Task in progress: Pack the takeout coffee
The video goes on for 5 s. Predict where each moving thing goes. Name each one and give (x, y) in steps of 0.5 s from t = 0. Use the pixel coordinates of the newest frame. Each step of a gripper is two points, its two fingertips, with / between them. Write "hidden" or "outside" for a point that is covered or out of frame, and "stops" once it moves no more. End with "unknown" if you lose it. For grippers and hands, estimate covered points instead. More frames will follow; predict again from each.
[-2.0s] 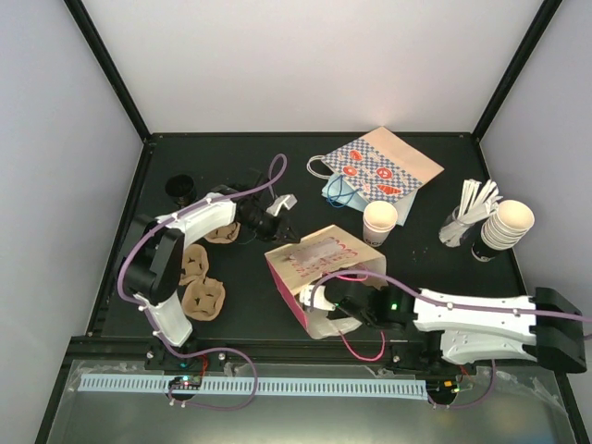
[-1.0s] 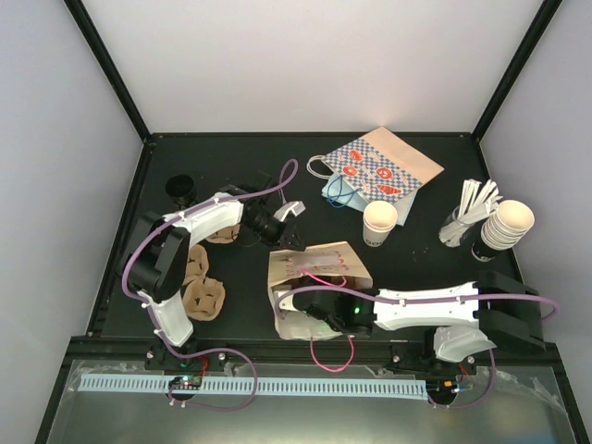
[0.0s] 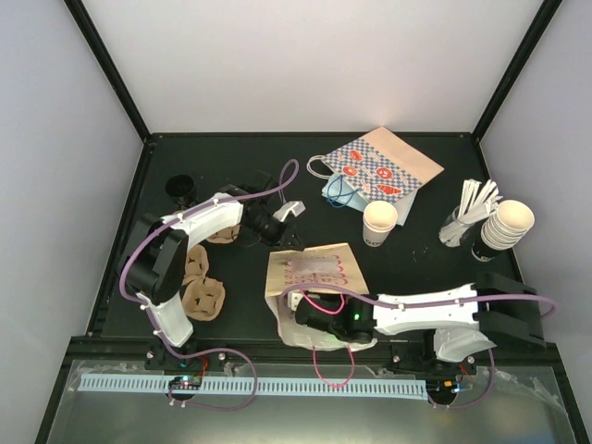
cream and pink paper bag: (319, 297) (316, 300) (313, 302) (313, 302) (310, 302) (308, 303) (310, 305) (309, 304) (310, 299) (313, 299) (313, 306)
robot's right gripper: (320, 286)/(320, 284) (314, 286)/(314, 285) (312, 291)/(312, 290) (313, 287)/(313, 287) (305, 287)/(305, 287) (305, 287)/(305, 287) (306, 293)/(306, 293) (306, 294)/(306, 294) (310, 291)/(310, 291) (310, 288)/(310, 288) (305, 301)/(305, 301)

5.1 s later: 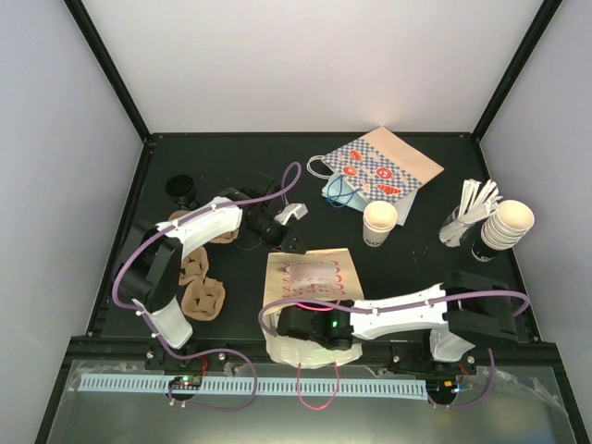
cream and pink paper bag: (314, 308) (312, 308) (312, 301) (313, 286) (311, 272) (307, 261) (305, 254) stops
robot's left gripper: (300, 251)/(305, 252) (300, 252)/(305, 253) (300, 252)/(305, 254) (298, 252)/(307, 254) (285, 214)/(308, 221) (240, 178)/(272, 189) (231, 188)/(261, 206) (242, 194)/(266, 218) (246, 196)/(268, 223) (254, 196)/(278, 224) (252, 194)/(279, 215)
robot's right gripper: (303, 302)/(303, 302) (300, 301)/(300, 301) (299, 292)/(299, 292) (306, 271)/(306, 271) (309, 258)/(309, 258) (301, 243)/(301, 243) (303, 237)/(303, 236) (306, 235)/(307, 234) (321, 235)/(322, 233) (344, 246)/(356, 229) (367, 240)/(407, 220)

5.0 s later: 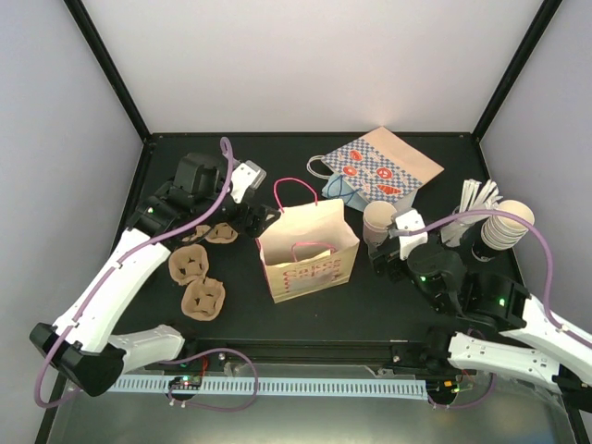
cream and pink paper bag: (307, 250) (307, 250) (307, 250) (303, 241) (293, 216) (298, 200) (303, 203) stops
robot's left gripper: (252, 194)/(279, 215) (257, 203)/(279, 220) (271, 209)/(283, 220) (283, 211)/(283, 211) (269, 190)/(269, 190) (261, 172)/(275, 172) (225, 165)/(254, 170) (201, 223)/(232, 222) (197, 238)/(229, 238) stops
robot's right gripper: (368, 240)/(408, 221) (375, 232)/(415, 224) (372, 234)/(412, 227) (371, 233)/(411, 226) (380, 229)/(420, 226) (379, 229)/(418, 229) (382, 218)/(422, 221) (396, 215)/(420, 219) (393, 214)/(410, 218) (390, 215)/(403, 218) (391, 214)/(398, 216)

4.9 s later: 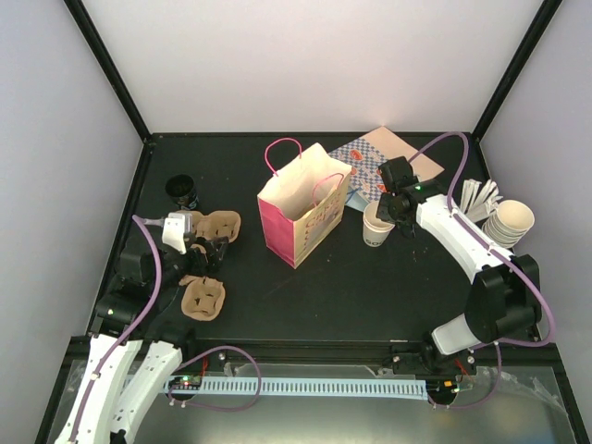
robot's right gripper: (391, 213)/(399, 216) (394, 215)/(394, 215) (397, 211)/(397, 211) (394, 216)/(397, 217) (395, 217)/(404, 220) (396, 218)/(405, 220) (396, 221)/(401, 222) (398, 218)/(398, 218) (401, 216)/(401, 216) (408, 213)/(408, 213) (410, 222)/(410, 222)

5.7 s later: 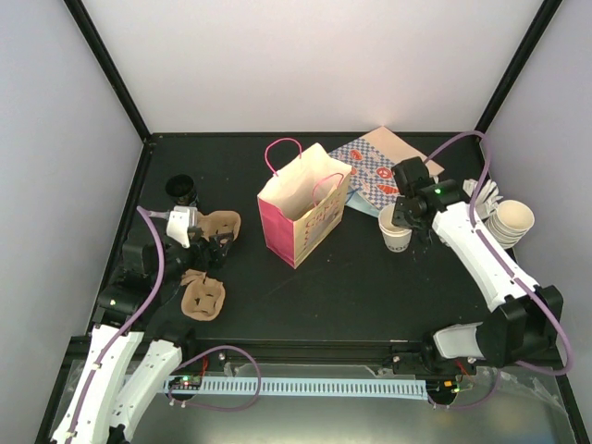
short stack of white paper cups: (395, 227) (396, 223) (395, 221) (393, 223) (387, 226) (379, 231) (381, 232) (385, 229) (391, 229) (396, 226) (399, 224)
robot's left gripper: (201, 230)/(233, 234) (207, 231)/(237, 234) (224, 240)/(248, 241) (225, 240)/(249, 241) (226, 238)/(250, 240) (226, 238)/(250, 239) (227, 238)/(251, 240) (243, 245)/(264, 248) (272, 263)/(293, 270) (294, 271)/(318, 282) (349, 262)/(372, 274)
robot's right gripper: (414, 220)/(414, 220) (409, 219)/(409, 219) (413, 215)/(413, 215) (413, 219)/(413, 219) (402, 218)/(402, 218) (400, 224)/(400, 224) (395, 225)/(395, 225) (413, 216)/(413, 216) (410, 223)/(410, 223) (420, 223)/(420, 223) (420, 221)/(420, 221)

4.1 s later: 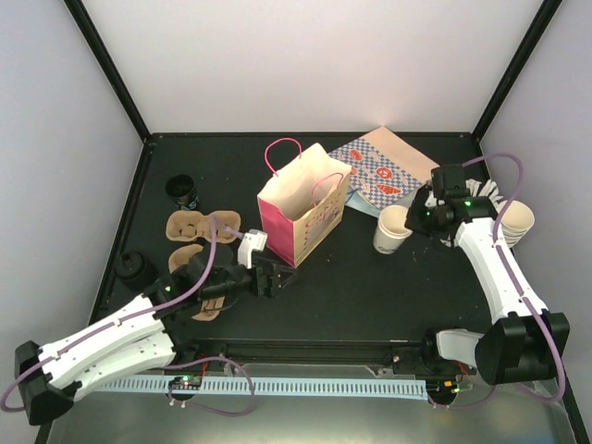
robot's left gripper: (278, 265)/(299, 272) (304, 271)/(328, 283) (363, 258)/(385, 268) (370, 249)/(392, 255) (369, 241)/(386, 242) (377, 234)/(391, 235) (379, 236)/(392, 235) (376, 239)/(390, 238) (375, 238)/(389, 238) (370, 240)/(385, 241) (363, 237)/(388, 249)

